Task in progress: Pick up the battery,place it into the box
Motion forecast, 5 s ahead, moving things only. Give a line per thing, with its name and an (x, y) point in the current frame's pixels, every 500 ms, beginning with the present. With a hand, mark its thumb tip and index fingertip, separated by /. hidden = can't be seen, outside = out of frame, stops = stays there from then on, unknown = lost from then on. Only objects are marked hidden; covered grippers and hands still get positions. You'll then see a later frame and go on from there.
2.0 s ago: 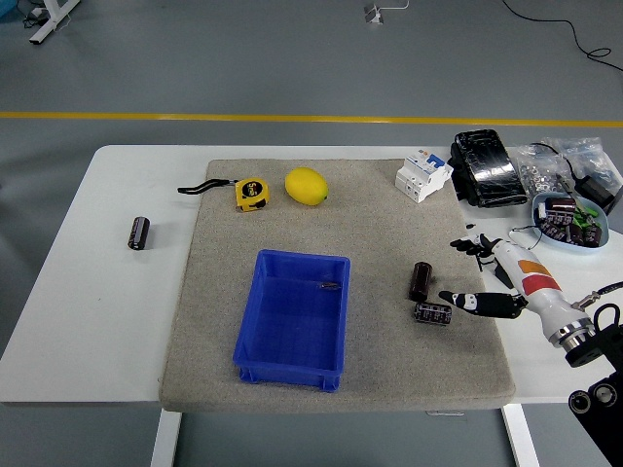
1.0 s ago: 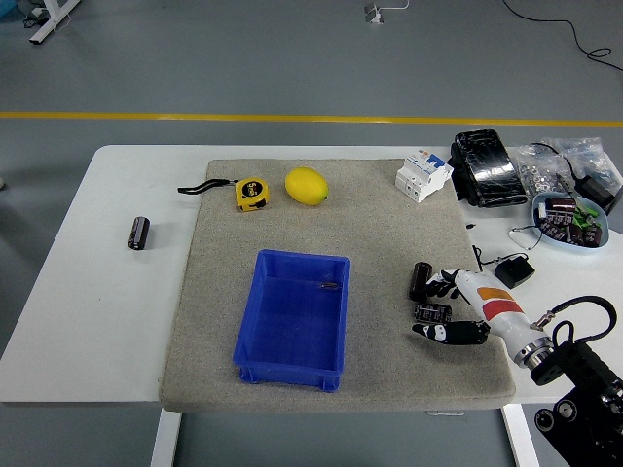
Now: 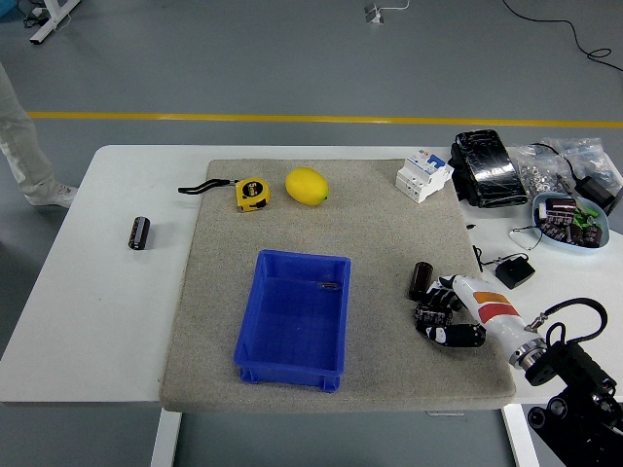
black cylindrical battery with white print: (433, 315) (433, 315) (431, 313) (424, 305) (394, 281) (332, 284) (305, 310) (280, 314) (279, 303) (285, 283) (283, 290)
right robot hand: (417, 326)/(425, 299) (416, 326)/(425, 299) (414, 324)/(423, 297) (408, 315)/(415, 290) (377, 294)/(382, 268) (318, 296)/(318, 269) (304, 315)/(294, 276) (316, 306)/(300, 231) (360, 278)/(355, 217) (405, 287)/(408, 240) (398, 301)/(401, 256)

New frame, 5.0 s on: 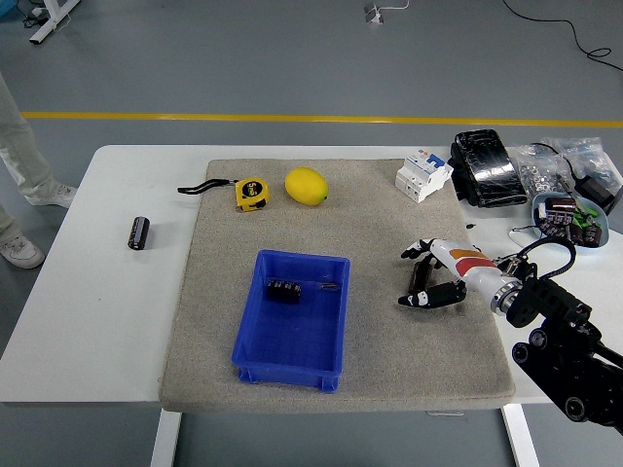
dark cylindrical battery: (421, 280) (422, 283) (423, 281) (412, 270) (374, 253) (324, 296) (304, 343) (303, 345) (302, 345) (292, 342) (302, 345)
right robot hand: (398, 301)/(401, 256) (399, 301)/(407, 274) (399, 294)/(408, 276) (389, 281)/(396, 263) (350, 266)/(356, 246) (307, 311)/(298, 263) (313, 333)/(292, 257) (358, 283)/(353, 219) (419, 259)/(423, 213) (497, 258)/(473, 231) (532, 263)/(499, 246)

